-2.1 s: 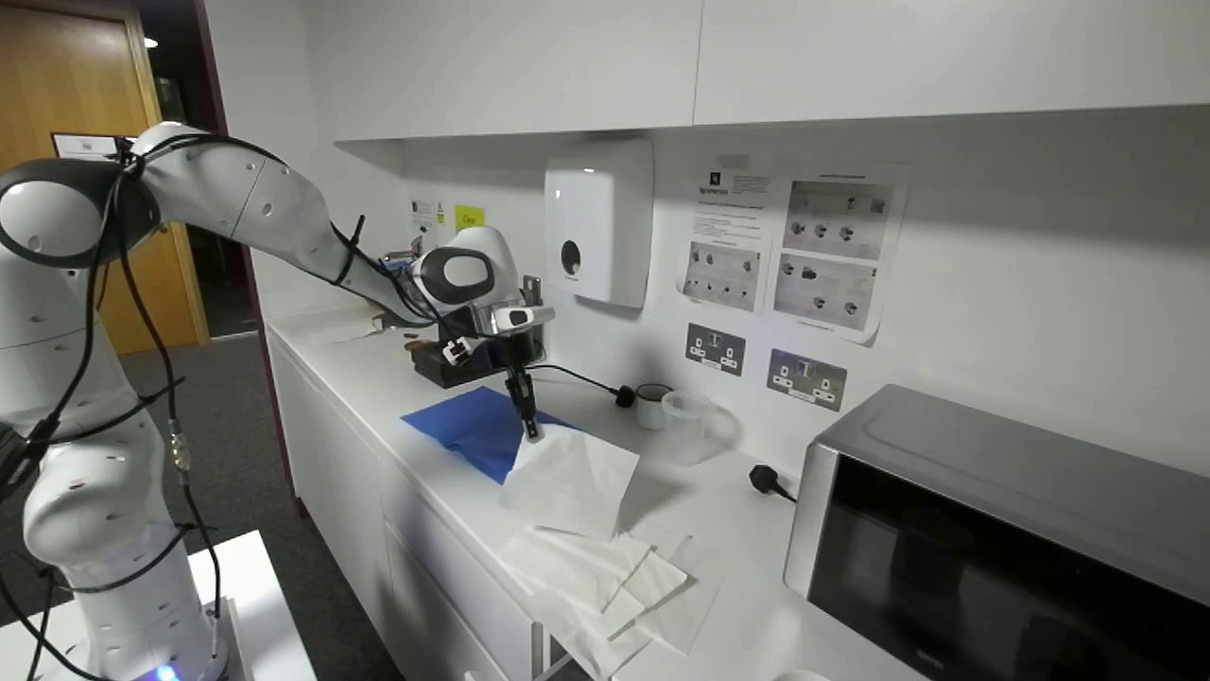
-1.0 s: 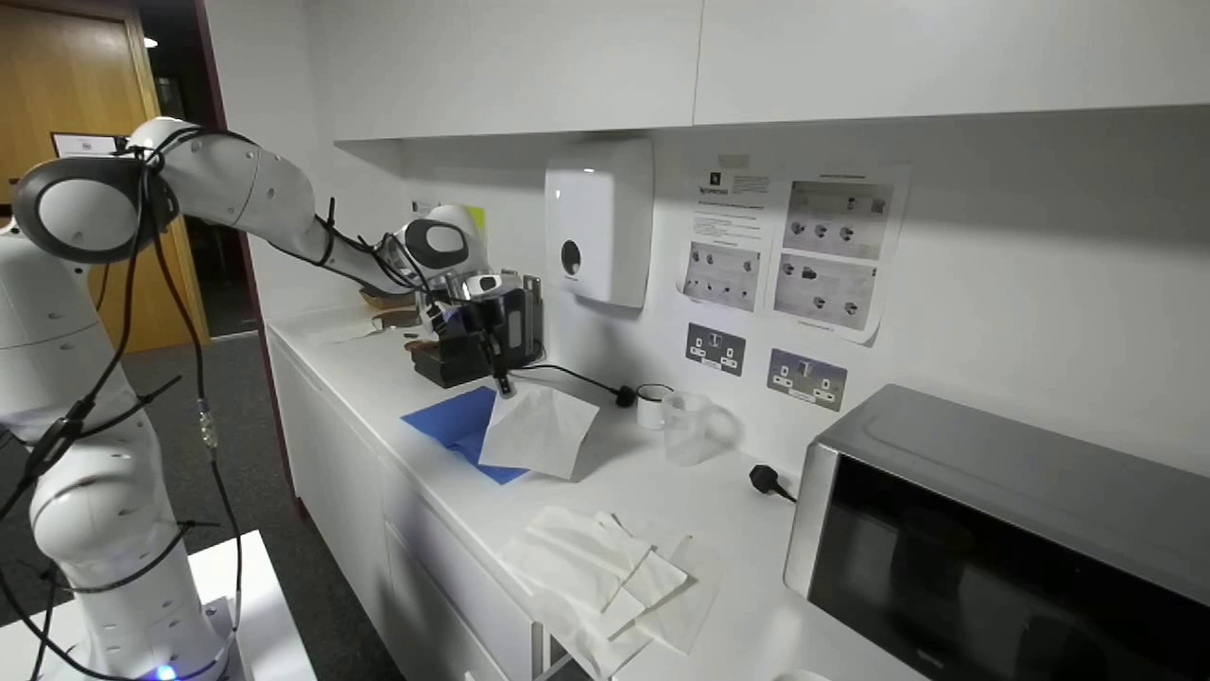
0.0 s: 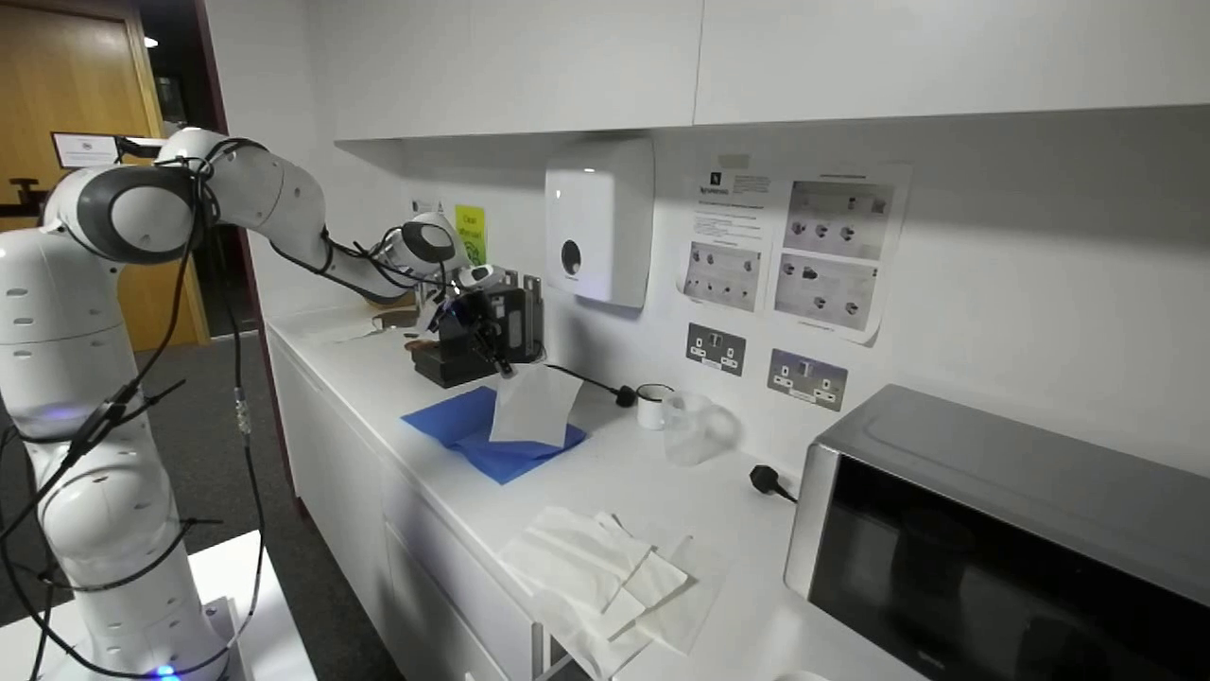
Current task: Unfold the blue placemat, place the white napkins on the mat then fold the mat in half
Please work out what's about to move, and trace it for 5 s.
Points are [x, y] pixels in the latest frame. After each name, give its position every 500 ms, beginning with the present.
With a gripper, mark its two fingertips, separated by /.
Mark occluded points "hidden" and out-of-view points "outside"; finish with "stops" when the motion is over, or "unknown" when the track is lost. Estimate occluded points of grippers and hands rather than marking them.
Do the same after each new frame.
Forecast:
white paper napkin: [535, 405] [541, 402] [546, 398] [561, 398] [564, 401] [552, 404] [538, 406] [529, 409] [523, 419] [517, 425] [514, 426]
gripper: [510, 377]/[510, 377] [516, 375]/[516, 376] [524, 370]/[523, 370] [545, 366]/[545, 367] [546, 371]/[545, 371] [530, 374]/[530, 374] [512, 377]/[512, 377] [504, 382]/[503, 382] [496, 397]/[495, 398] [486, 412]/[486, 412] [488, 411]/[476, 415]

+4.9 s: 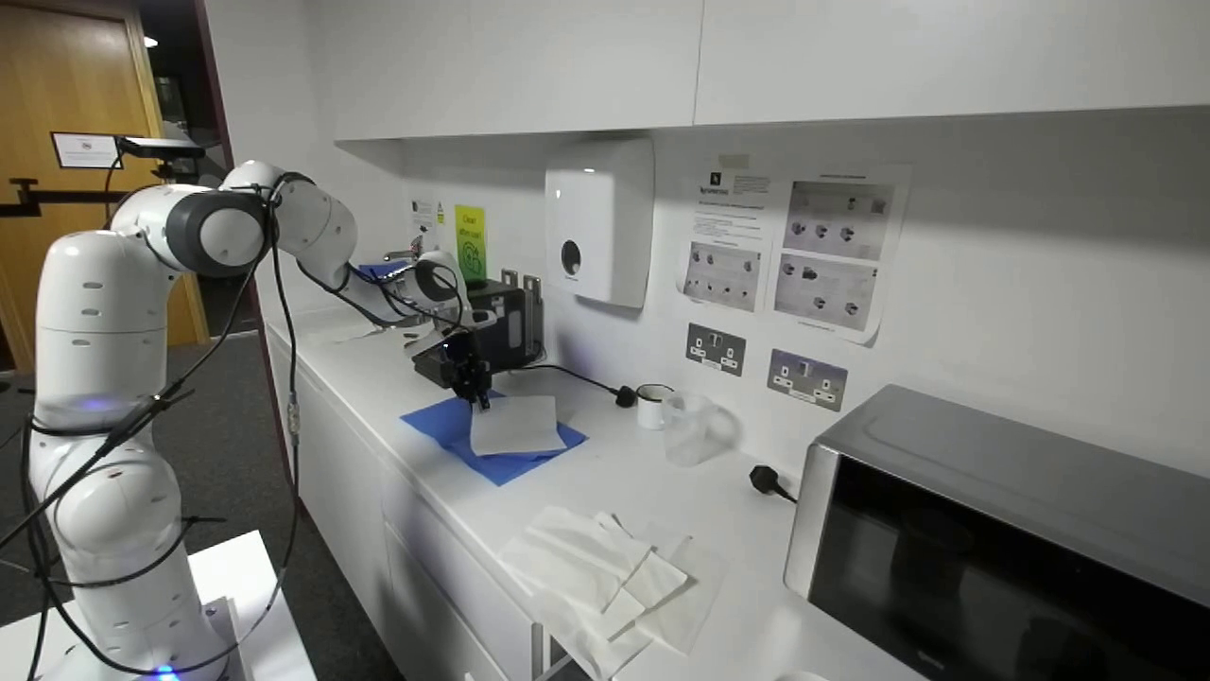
gripper: [486, 412]/[478, 415] [491, 404]/[470, 410] [497, 385]/[472, 384] [510, 385]/[486, 375] [517, 419]/[490, 406] [516, 449]/[488, 435] [533, 465]/[509, 448] [541, 491]/[519, 471] [544, 507]/[524, 490] [547, 512]/[528, 496] [550, 526]/[530, 512]

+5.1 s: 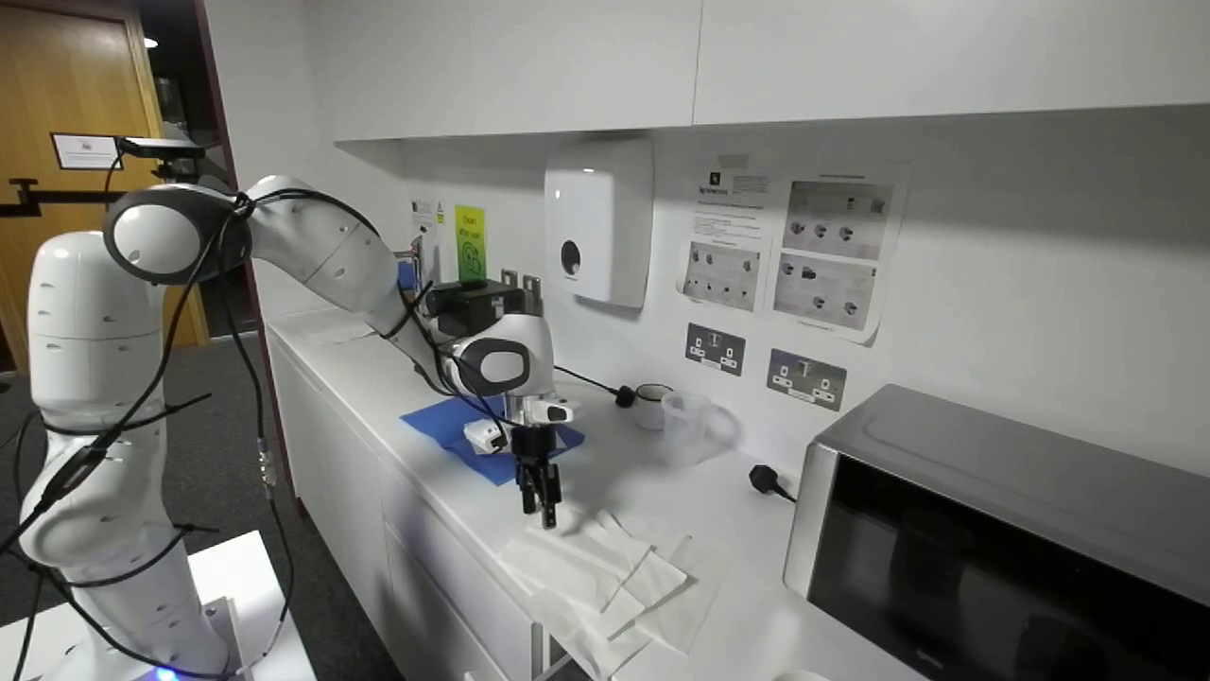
creased white paper napkin: [609, 573] [609, 573] [611, 573] [618, 579] [618, 579] [618, 579] [618, 579] [618, 579] [621, 581] [627, 585] [630, 586]
gripper: [550, 527]/[531, 513] [557, 530]/[539, 517] [562, 517]/[546, 507] [560, 516]/[551, 511] [564, 512]/[546, 501] [567, 512]/[549, 501] [571, 520]/[553, 509] [573, 523]/[557, 512] [573, 525]/[561, 517] [567, 528]/[565, 526] [568, 527]/[568, 527]

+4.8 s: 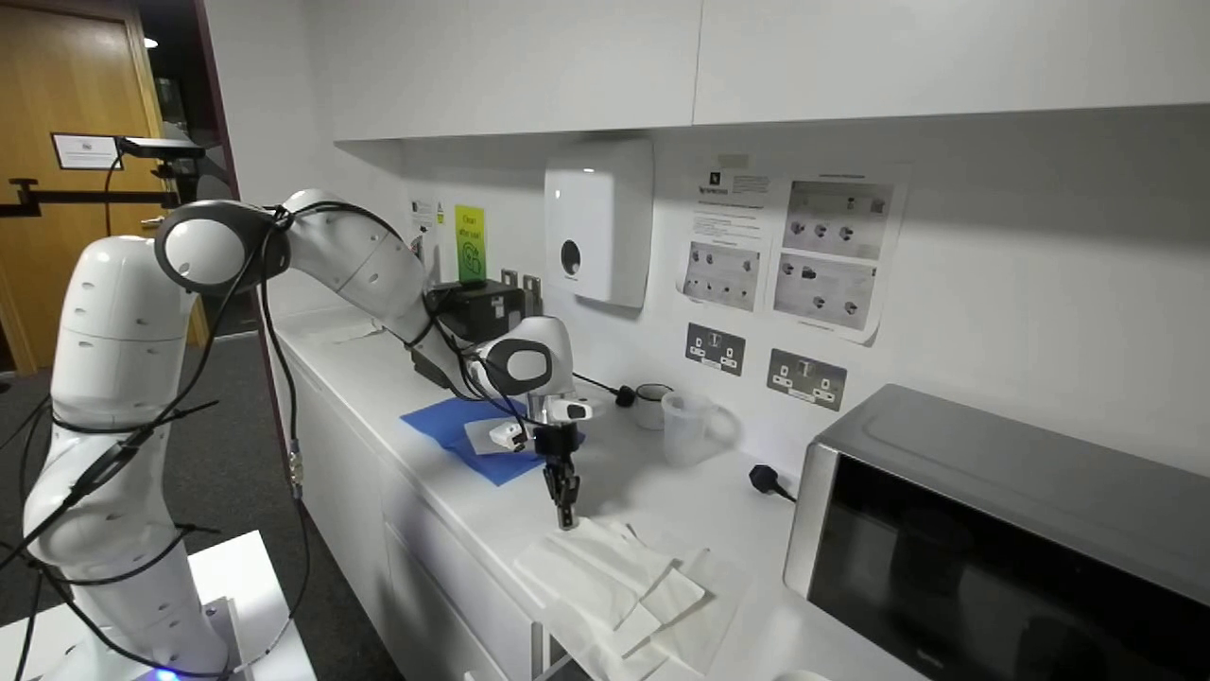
white paper napkin: [594, 571] [599, 562] [590, 533] [581, 501] [569, 474] [556, 446] [543, 427] [530, 422] [520, 420] stops
gripper: [567, 528]/[567, 528] [573, 518]/[573, 518] [572, 487]/[572, 486] [552, 456]/[552, 456] [536, 431]/[536, 431] [527, 410]/[527, 410] [516, 393]/[516, 393] [501, 387]/[501, 387] stops

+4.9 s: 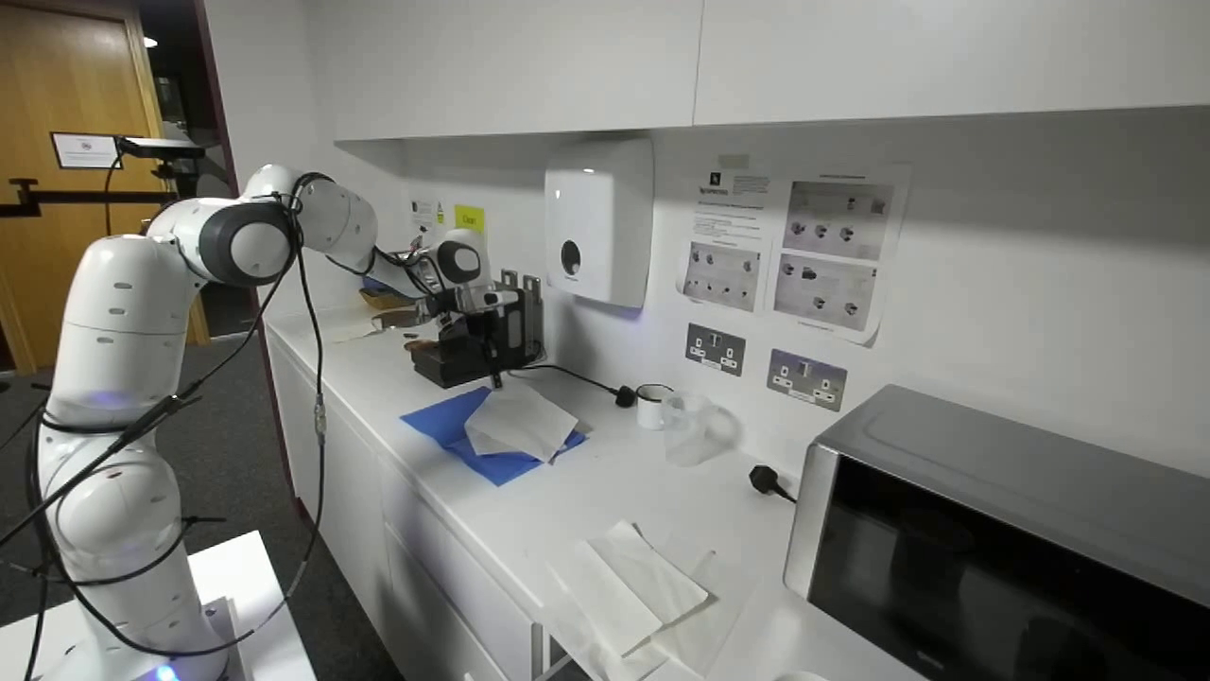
gripper: [500, 391]/[500, 391] [498, 388]/[495, 388] [514, 383]/[507, 383] [543, 403]/[526, 403] [552, 426]/[524, 430] [562, 449]/[532, 451] [572, 469]/[543, 468] [572, 479]/[548, 471] [584, 484]/[567, 472] [596, 504]/[582, 489] [597, 511]/[584, 495]

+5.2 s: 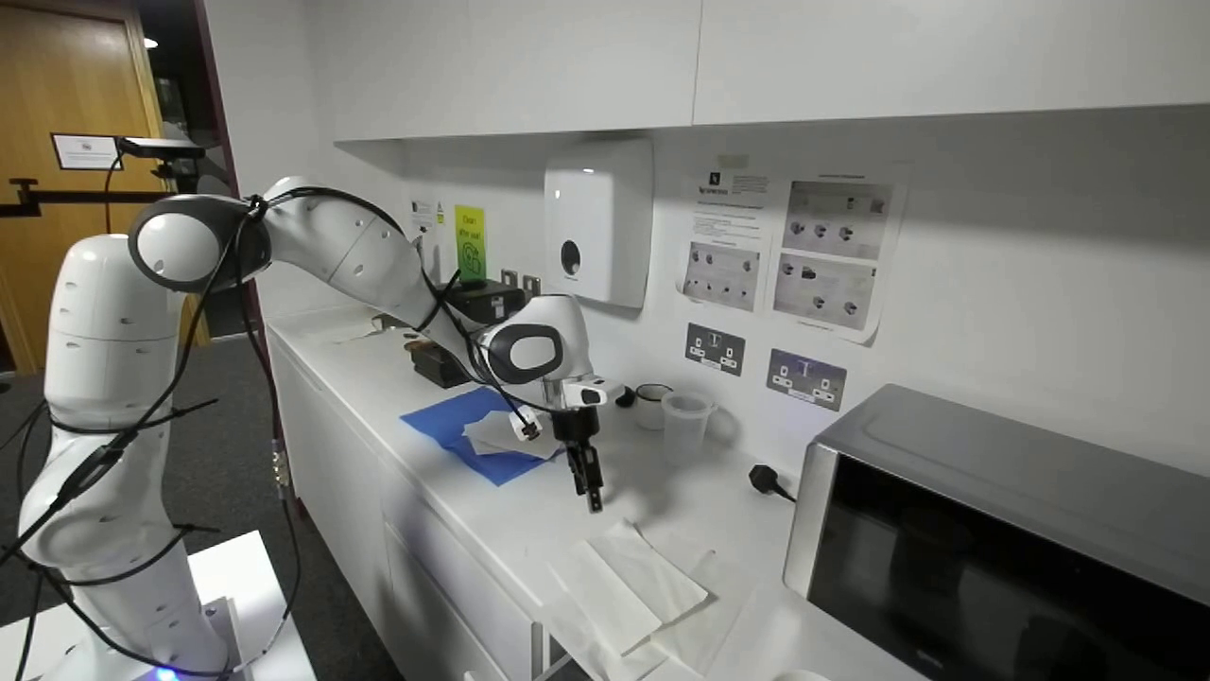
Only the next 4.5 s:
flat white paper napkin: [648, 613] [648, 613] [648, 613] [648, 613] [648, 613] [648, 613] [651, 617] [657, 628] [661, 634] [663, 635]
gripper: [597, 511]/[584, 495] [597, 511]/[584, 495] [595, 514]/[583, 497] [604, 516]/[591, 500] [621, 528]/[609, 511] [630, 536]/[618, 518] [635, 540]/[625, 524] [632, 542]/[629, 536] [630, 543]/[630, 543] [634, 532]/[634, 532]

